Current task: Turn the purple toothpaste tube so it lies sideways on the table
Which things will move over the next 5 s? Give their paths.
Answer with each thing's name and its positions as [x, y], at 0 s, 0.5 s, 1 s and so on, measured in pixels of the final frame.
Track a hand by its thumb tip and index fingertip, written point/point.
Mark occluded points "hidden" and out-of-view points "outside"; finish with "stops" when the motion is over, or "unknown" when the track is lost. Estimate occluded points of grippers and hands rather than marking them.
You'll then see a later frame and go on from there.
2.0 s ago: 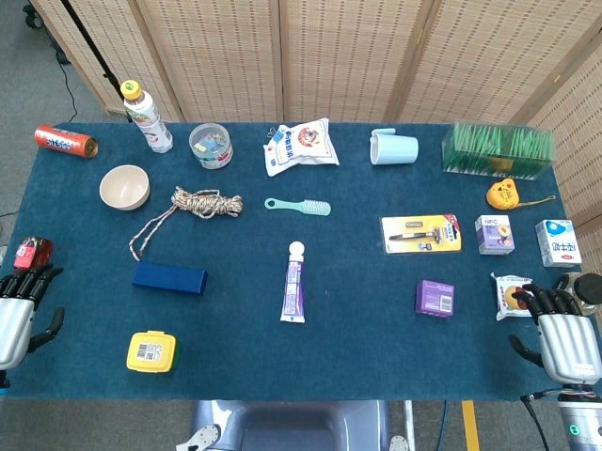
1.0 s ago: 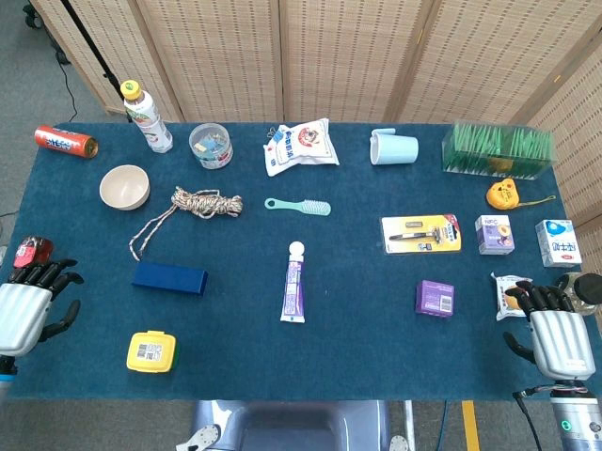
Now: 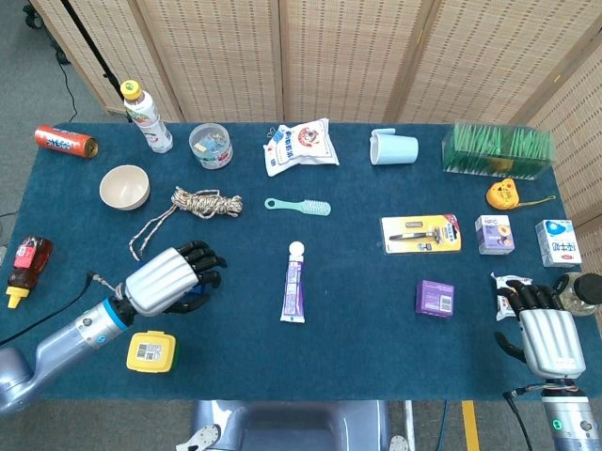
purple toothpaste tube: [294, 284] [294, 284] [294, 284] [293, 283] [289, 282] [273, 278] [262, 277] stops
left robot hand: [207, 296]/[216, 285] [262, 305]/[268, 294] [291, 314]/[295, 305] [300, 319]/[304, 311] [297, 319]/[301, 312] [281, 311]/[287, 303] [254, 290]/[262, 279] [226, 272]/[240, 247] [226, 265]/[242, 227] [242, 261]/[256, 224] [249, 264]/[264, 226]
right robot hand: [497, 334]/[497, 291] [501, 335]/[503, 293] [506, 336]/[507, 294] [511, 338]/[513, 295] [516, 341]/[520, 298] [513, 340]/[517, 298] [507, 338]/[509, 296] [503, 337]/[505, 295] [504, 337]/[506, 295] [508, 339]/[512, 297] [512, 341]/[516, 299]

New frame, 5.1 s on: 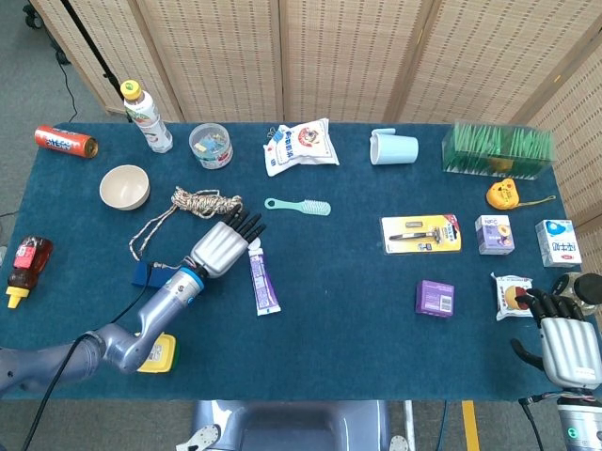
purple toothpaste tube: [262, 277] [262, 277] [264, 276] [275, 282] [285, 292] [287, 294] [287, 294] [287, 294] [288, 289] stops
left robot hand: [250, 264]/[265, 226] [257, 265]/[275, 228] [266, 262]/[284, 226] [286, 263]/[310, 226] [298, 277]/[331, 240] [296, 286]/[331, 246] [282, 297]/[310, 249] [273, 307]/[303, 262] [270, 297]/[298, 251] [281, 301]/[309, 258] [290, 306]/[313, 272]
right robot hand: [513, 341]/[516, 299] [517, 344]/[522, 301] [523, 347]/[528, 304] [525, 348]/[530, 305] [528, 350]/[535, 308] [525, 348]/[531, 306] [520, 347]/[524, 304] [518, 348]/[524, 305] [520, 349]/[526, 307] [523, 351]/[529, 309] [527, 354]/[534, 311]

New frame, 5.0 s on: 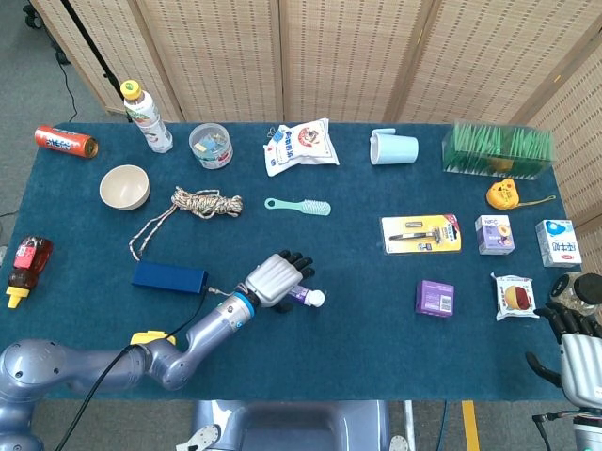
purple toothpaste tube: [289, 288] [289, 288] [289, 288] [288, 288] [287, 287] [281, 279] [264, 263] [249, 254] [258, 247] [275, 242] [290, 242]
left robot hand: [291, 306]/[313, 272] [293, 305]/[311, 280] [293, 304]/[309, 281] [291, 303]/[307, 282] [290, 302]/[305, 283] [285, 293]/[300, 276] [269, 274]/[283, 259] [254, 263]/[269, 250] [263, 257]/[279, 244] [279, 253]/[296, 239] [295, 252]/[312, 238]
right robot hand: [528, 354]/[534, 311] [530, 354]/[537, 312] [530, 354]/[537, 312] [530, 354]/[537, 311] [529, 352]/[536, 310] [522, 346]/[529, 304] [496, 327]/[499, 284] [447, 306]/[446, 262] [409, 300]/[405, 259] [385, 298]/[378, 253] [368, 295]/[359, 244]

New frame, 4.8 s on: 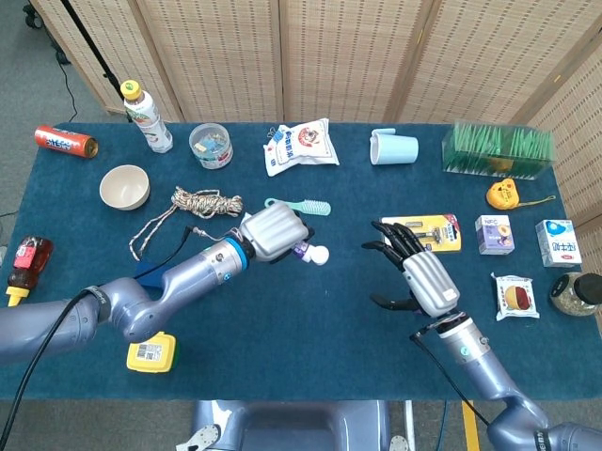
purple toothpaste tube: [287, 241] [297, 242] [301, 242] [301, 243] [300, 242] [299, 241] [297, 241] [294, 241] [286, 235] [278, 228] [284, 232]
left robot hand: [292, 252]/[309, 238] [303, 251]/[319, 238] [308, 252]/[324, 238] [309, 253]/[325, 239] [307, 252]/[323, 237] [306, 251]/[322, 237] [303, 251]/[320, 235] [301, 250]/[316, 234] [294, 244]/[308, 229] [287, 238]/[300, 223] [293, 241]/[307, 226]
right robot hand: [372, 297]/[363, 246] [362, 292]/[352, 241] [355, 293]/[343, 244] [350, 298]/[337, 249] [350, 299]/[337, 253] [349, 299]/[336, 256] [349, 298]/[339, 257] [361, 295]/[354, 242] [374, 287]/[378, 224] [401, 264]/[392, 216] [425, 247]/[402, 214]

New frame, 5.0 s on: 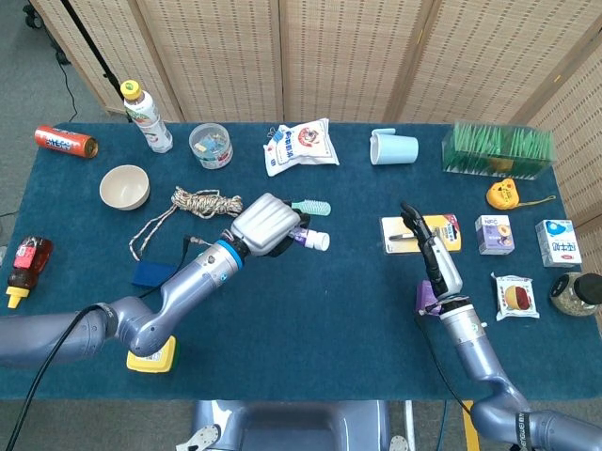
purple toothpaste tube: [283, 231] [301, 239] [317, 247] [326, 250] [333, 248] [337, 248] stops
left robot hand: [292, 241]/[306, 225] [309, 247]/[323, 232] [325, 256]/[339, 240] [335, 258]/[349, 241] [342, 256]/[357, 239] [345, 256]/[360, 239] [349, 256]/[365, 238] [351, 255]/[368, 236] stops
right robot hand: [425, 248]/[403, 214] [428, 237]/[397, 210] [409, 231]/[385, 206] [398, 225]/[378, 199] [397, 222]/[378, 196] [401, 219]/[376, 196] [405, 215]/[374, 196] [412, 212]/[375, 195] [418, 209]/[376, 192] stops

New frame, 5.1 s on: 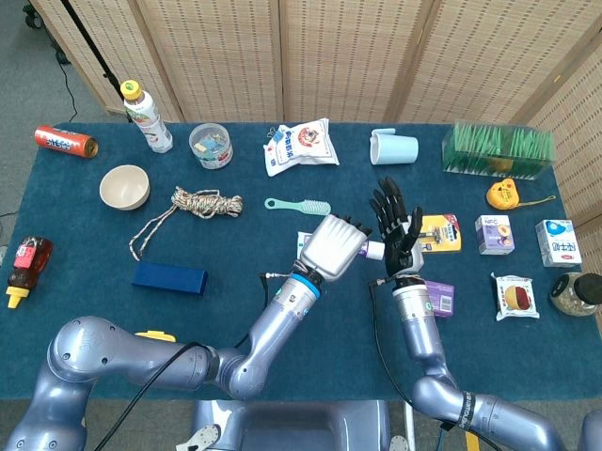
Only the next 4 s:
purple toothpaste tube: [341, 247] [331, 247] [309, 258] [299, 272] [298, 281] stops
left robot hand: [350, 254]/[370, 232] [340, 256]/[358, 232] [318, 267]/[337, 246] [308, 280]/[326, 258] [288, 271]/[312, 236] [232, 248]/[250, 217] [151, 239]/[162, 215] [76, 262]/[87, 237] [42, 284]/[52, 255]
right robot hand: [419, 208]/[375, 191] [420, 208]/[383, 190] [437, 206]/[406, 188] [448, 205]/[417, 187] [457, 200]/[431, 181] [435, 221]/[448, 186] [425, 253]/[461, 197] [455, 279]/[477, 215] [480, 303]/[496, 238]

